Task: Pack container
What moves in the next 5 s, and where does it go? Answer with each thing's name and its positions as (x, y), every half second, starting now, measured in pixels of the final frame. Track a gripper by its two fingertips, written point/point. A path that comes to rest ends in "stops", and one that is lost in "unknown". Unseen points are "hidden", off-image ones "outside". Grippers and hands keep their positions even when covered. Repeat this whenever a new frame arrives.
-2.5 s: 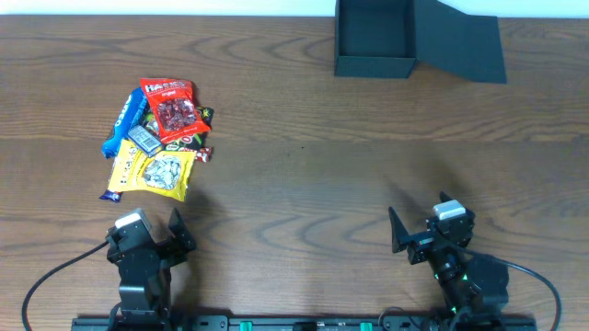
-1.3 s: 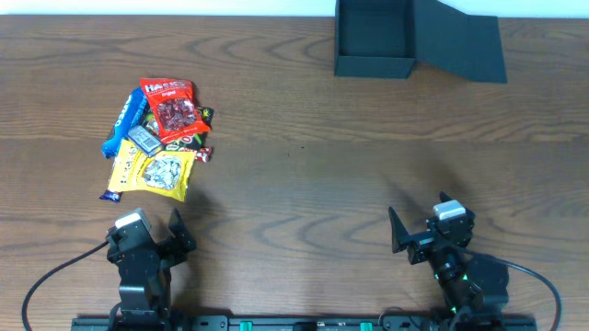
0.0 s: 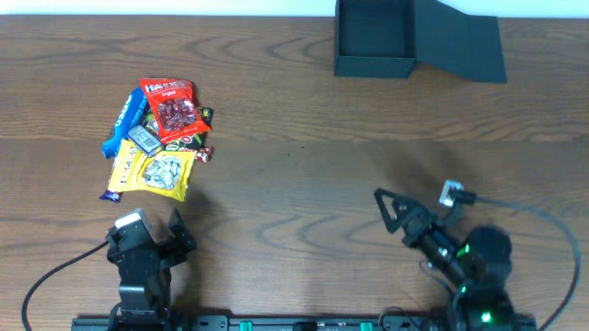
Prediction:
dark box with hinged lid: (414, 39) (414, 39) (414, 39) (415, 39) (410, 49) (387, 74) (356, 92) (323, 105) (314, 109) stops
robot's right gripper: (377, 188)/(394, 199) (372, 105)/(397, 136) (370, 38)/(385, 78) (368, 53)/(376, 84) (385, 70)/(387, 76) (392, 109)/(392, 109) (374, 127)/(374, 127) (360, 135)/(360, 135) (344, 137)/(374, 138) (335, 101)/(381, 103) (348, 41)/(403, 35)

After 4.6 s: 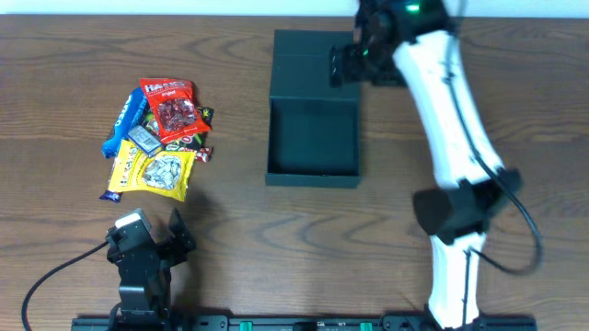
red Hacks candy bag: (174, 109) (174, 109) (174, 109) (174, 109) (174, 109) (174, 110) (174, 110) (174, 110) (175, 111) (179, 106) (179, 83)
robot's left gripper: (132, 229)/(173, 210) (132, 229)/(173, 210) (130, 222)/(171, 203) (127, 191)/(167, 176) (125, 143)/(175, 131) (154, 89)/(200, 83) (163, 115)/(204, 105) (143, 123)/(182, 106) (152, 123)/(188, 107) (168, 113)/(183, 106) (174, 86)/(175, 85)
robot's right gripper: (337, 76)/(386, 77) (345, 44)/(399, 36) (342, 41)/(396, 24) (341, 32)/(394, 14) (340, 28)/(394, 10) (340, 30)/(393, 12) (341, 34)/(394, 16) (341, 36)/(394, 17) (341, 36)/(394, 17) (341, 37)/(394, 17) (348, 28)/(402, 9)

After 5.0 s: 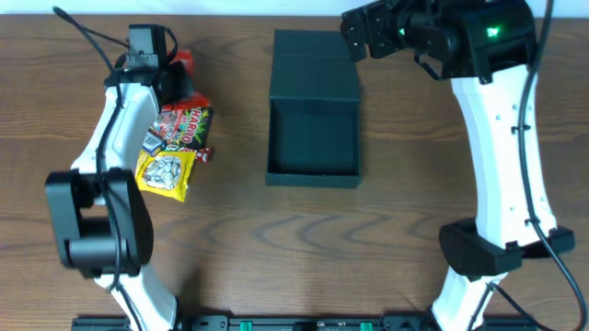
red Hacks candy bag: (179, 83) (280, 94) (302, 124) (296, 141) (296, 141) (296, 141) (294, 141) (291, 143) (288, 144) (286, 143) (283, 142)
robot's left gripper: (174, 86)/(175, 85) (272, 100)/(274, 99) (298, 129)/(300, 129) (280, 136)/(311, 126) (225, 98)/(251, 86) (211, 115)/(238, 101) (203, 115)/(231, 99) (203, 115)/(232, 99) (225, 134)/(231, 131) (253, 144)/(254, 144) (254, 143)/(255, 143)
robot's right gripper: (348, 28)/(402, 9) (435, 23)/(503, 12) (441, 33)/(508, 23) (440, 34)/(507, 24) (404, 64)/(404, 64) (310, 136)/(310, 136) (294, 160)/(294, 160) (284, 159)/(284, 159) (297, 148)/(297, 148) (316, 138)/(316, 138) (303, 136)/(303, 136)

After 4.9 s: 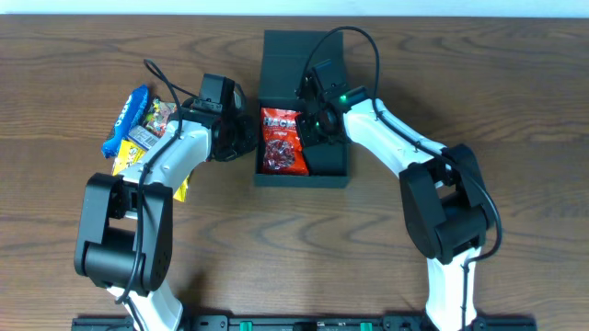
yellow Hacks candy bag: (152, 171) (152, 171) (152, 171) (152, 171) (152, 171) (153, 171) (153, 171) (154, 170) (156, 169) (159, 163) (174, 120)
small blue packet with barcode: (145, 140) hidden hidden hidden (145, 140) (146, 140) (147, 138) (148, 137) (150, 136) (156, 128) hidden
robot's left gripper: (254, 143)/(255, 143) (254, 143)/(254, 143) (219, 120)/(220, 120) (150, 173)/(163, 156) (153, 206)/(160, 173) (157, 192)/(158, 184) (156, 188)/(157, 188) (143, 192)/(152, 158) (152, 191)/(159, 160) (157, 171)/(159, 162) (178, 119)/(183, 115)
robot's right gripper: (305, 135)/(305, 135) (303, 137)/(303, 137) (320, 72)/(343, 66) (366, 56)/(405, 51) (364, 56)/(407, 50) (363, 56)/(406, 50) (363, 56)/(405, 50) (362, 57)/(406, 50) (362, 57)/(406, 50) (362, 57)/(406, 50) (374, 48)/(418, 43)

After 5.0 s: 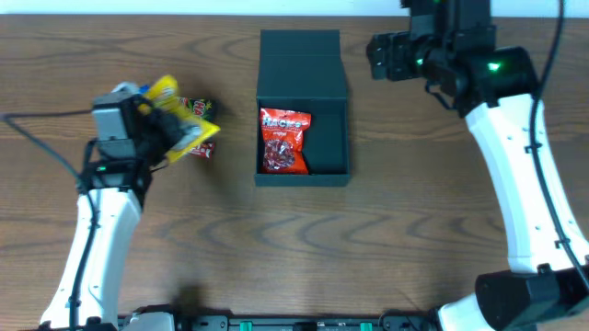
yellow Hacks candy bag: (174, 120) (287, 126) (324, 129) (318, 139) (318, 141) (316, 140) (314, 140) (309, 140) (308, 141) (312, 141) (315, 143)
robot's left gripper: (178, 119)/(183, 115) (290, 118)/(295, 118) (322, 127)/(325, 127) (309, 135)/(332, 130) (300, 104)/(301, 103) (210, 76)/(211, 76) (209, 76)/(210, 76) (209, 76)/(210, 75) (217, 93)/(218, 93) (247, 134)/(248, 134) (251, 134)/(252, 134)
robot's right gripper: (374, 48)/(418, 43) (439, 46)/(488, 50) (444, 58)/(493, 62) (442, 61)/(494, 63) (463, 66)/(464, 66) (342, 101)/(342, 101) (318, 138)/(318, 138) (316, 140)/(316, 140) (309, 105)/(309, 105) (300, 133)/(300, 133) (303, 139)/(303, 139)

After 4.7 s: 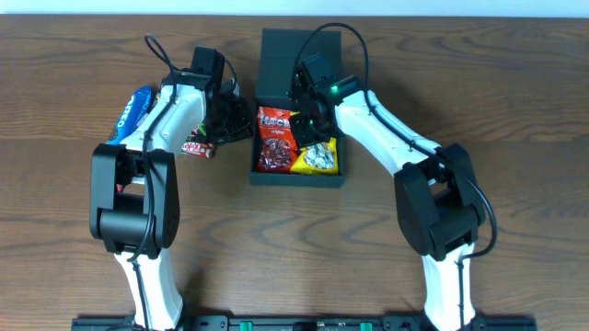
robot's left gripper: (251, 134)/(252, 134) (251, 134)/(252, 133) (251, 134)/(252, 133) (234, 130)/(234, 129) (223, 127)/(224, 127) (199, 118)/(200, 117) (196, 118)/(223, 115) (186, 112)/(214, 114) (183, 116)/(210, 120) (186, 124)/(187, 124) (200, 107)/(200, 107)
robot's right gripper: (303, 139)/(303, 139) (292, 126)/(292, 126) (272, 140)/(272, 140) (273, 146)/(273, 146) (273, 145)/(273, 145) (284, 79)/(301, 72) (295, 79)/(317, 71) (351, 52)/(383, 47) (357, 48)/(394, 42) stops

